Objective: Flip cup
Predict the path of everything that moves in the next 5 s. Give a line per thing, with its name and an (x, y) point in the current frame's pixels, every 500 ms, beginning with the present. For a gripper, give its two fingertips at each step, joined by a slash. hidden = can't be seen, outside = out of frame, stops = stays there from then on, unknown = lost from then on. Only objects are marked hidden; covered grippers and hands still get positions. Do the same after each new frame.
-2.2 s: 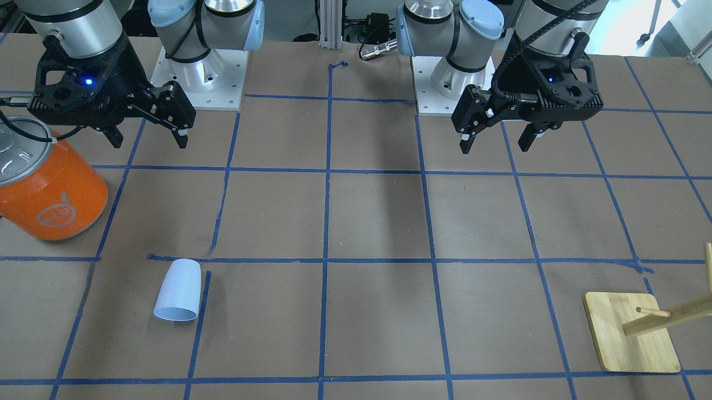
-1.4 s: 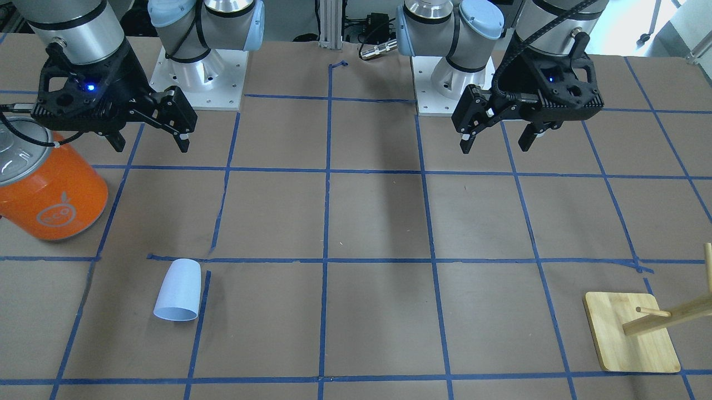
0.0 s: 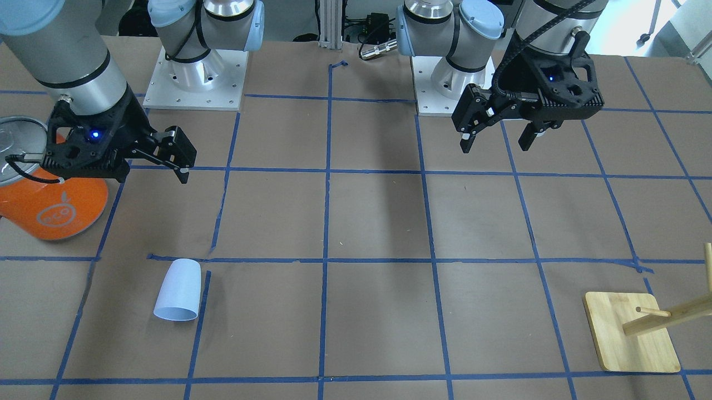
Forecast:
robot's right gripper: (184, 179)/(128, 178) (186, 212)/(131, 211) (191, 233)/(137, 232) (199, 262)/(149, 262) (203, 285)/(157, 281) (198, 302)/(154, 297) (201, 307)/(158, 303) (204, 304)/(160, 303) (200, 306)/(168, 307) (188, 306)/(177, 307) (190, 304)/(178, 305)

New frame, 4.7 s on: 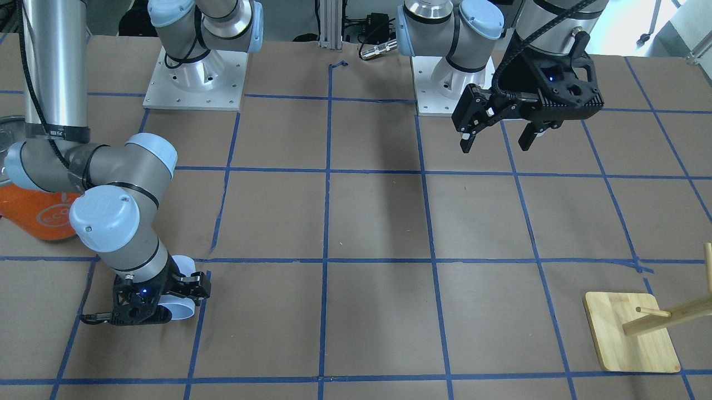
pale blue cup: (178, 289) (192, 285) (234, 272) (280, 259) (308, 254) (329, 254) (341, 254) (344, 254) (346, 254) stops
robot's right gripper: (186, 305)/(175, 306) (198, 301)/(187, 303) (248, 287)/(238, 292) (301, 264)/(292, 270) (315, 259)/(311, 268) (342, 258)/(343, 267) (359, 251)/(361, 259) (359, 252)/(361, 260) (360, 254)/(362, 262) (362, 245)/(365, 267) (361, 235)/(363, 270)

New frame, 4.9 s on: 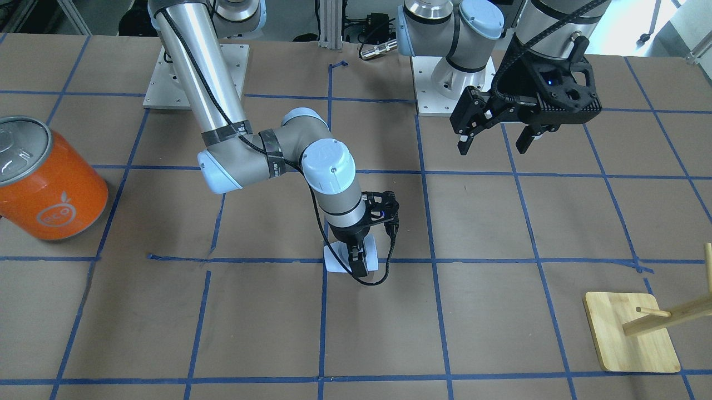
pale blue cup: (352, 253) (352, 253) (352, 253) (352, 253) (351, 253) (349, 254) (346, 254) (356, 262) (388, 284) (424, 304) (489, 311)
robot's left gripper: (516, 151)/(463, 152) (505, 158)/(453, 158) (473, 191)/(427, 190) (433, 233)/(394, 232) (401, 246)/(368, 243) (382, 246)/(353, 241) (368, 248)/(344, 244) (347, 247)/(342, 246) (348, 258)/(346, 258) (412, 292)/(409, 293) (474, 301)/(472, 301)
robot's right gripper: (361, 236)/(365, 271) (354, 223)/(354, 260) (310, 194)/(299, 237) (257, 125)/(230, 168) (235, 89)/(189, 120) (209, 107)/(150, 123) (192, 117)/(130, 120) (187, 120)/(125, 122) (173, 133)/(109, 133) stops

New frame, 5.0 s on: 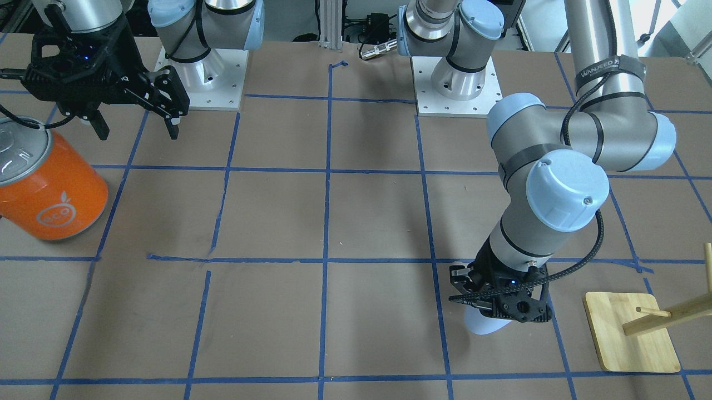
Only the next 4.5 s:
pale blue cup: (489, 311) (502, 314) (515, 317) stops
robot's left gripper: (474, 301)/(472, 301) (500, 313)/(497, 313) (504, 313)/(501, 313) (502, 313)/(499, 313) (510, 312)/(494, 310) (540, 283)/(488, 276) (528, 221)/(470, 212) (517, 192)/(460, 183) (508, 170)/(454, 165) (504, 169)/(450, 165)

